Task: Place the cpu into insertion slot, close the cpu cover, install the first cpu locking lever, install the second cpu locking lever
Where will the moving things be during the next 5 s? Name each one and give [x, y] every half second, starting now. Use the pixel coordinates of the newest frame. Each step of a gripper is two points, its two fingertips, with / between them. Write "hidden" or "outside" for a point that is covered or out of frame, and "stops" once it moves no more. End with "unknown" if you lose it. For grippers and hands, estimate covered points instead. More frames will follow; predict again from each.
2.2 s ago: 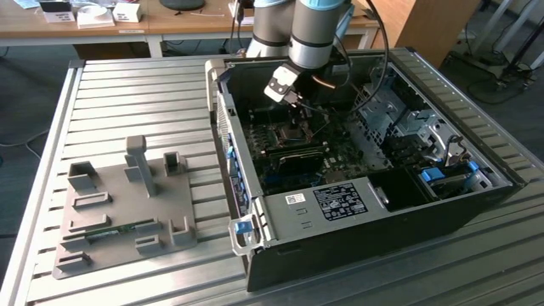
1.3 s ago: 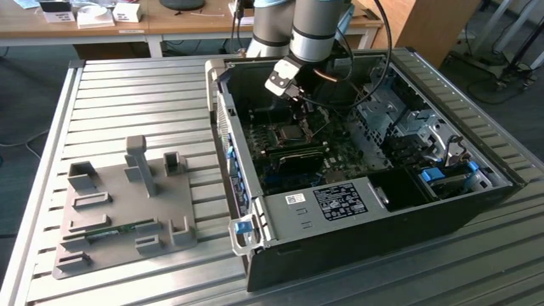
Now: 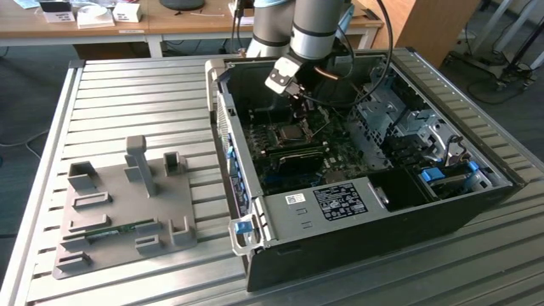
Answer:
gripper: [297, 121]/[297, 121] [297, 120]/[297, 119] [298, 117]/[298, 117] [299, 114]/[299, 114] stops

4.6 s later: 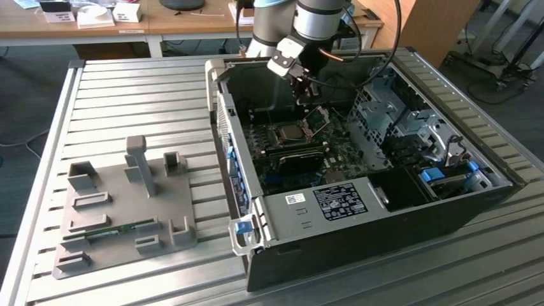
gripper: [300, 110]/[300, 110] [301, 110]/[301, 110] [303, 110]/[303, 109] [305, 109]/[305, 109] [305, 109]/[305, 109] [305, 109]/[305, 109] [306, 109]/[306, 109] stops

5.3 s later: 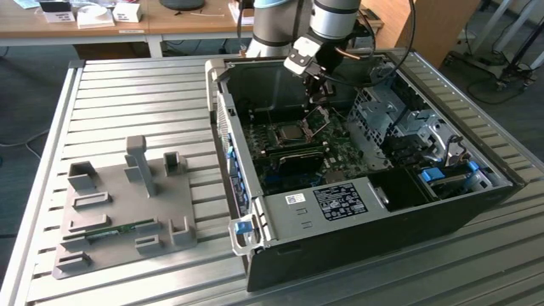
gripper: [312, 108]/[312, 108] [315, 108]/[315, 107] [316, 107]/[316, 107] [316, 107]/[316, 107] [317, 107]/[317, 107] [317, 107]/[317, 107] [318, 107]/[318, 107] [318, 107]/[318, 107] [319, 107]/[318, 107] [321, 107]/[321, 107] [323, 106]/[323, 106]

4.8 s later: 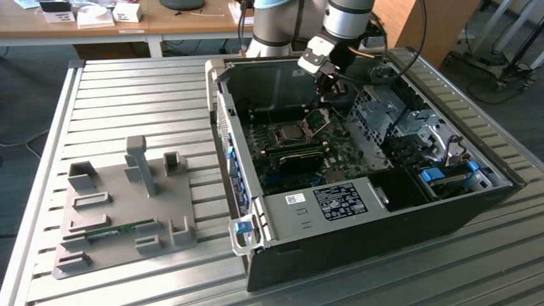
gripper: [322, 106]/[322, 106] [325, 106]/[325, 106] [329, 105]/[329, 105] [333, 105]/[333, 105] [335, 104]/[335, 104] [335, 105]/[335, 105] [335, 106]/[335, 106] [334, 108]/[334, 108] stops

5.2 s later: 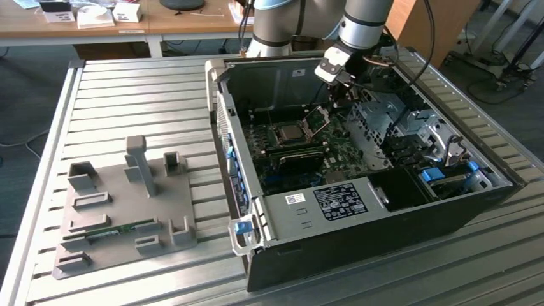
gripper: [333, 111]/[333, 111] [333, 112]/[333, 112] [333, 113]/[333, 113] [333, 114]/[333, 114] [332, 114]/[332, 114] [330, 115]/[330, 114] [326, 115]/[326, 115] [321, 116]/[321, 116] [318, 117]/[318, 117] stops

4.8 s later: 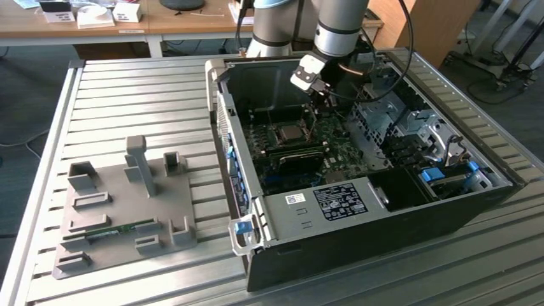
metal CPU socket cover: [309, 121] [308, 121] [301, 125] [291, 133] stops
gripper: [316, 117]/[316, 117] [315, 118]/[315, 117] [314, 118]/[314, 118] [313, 118]/[313, 118] [313, 118]/[313, 118] [312, 118]/[312, 118] [312, 119]/[311, 118] [311, 119]/[311, 119] [309, 119]/[309, 119] [304, 120]/[304, 120] [299, 121]/[299, 121]

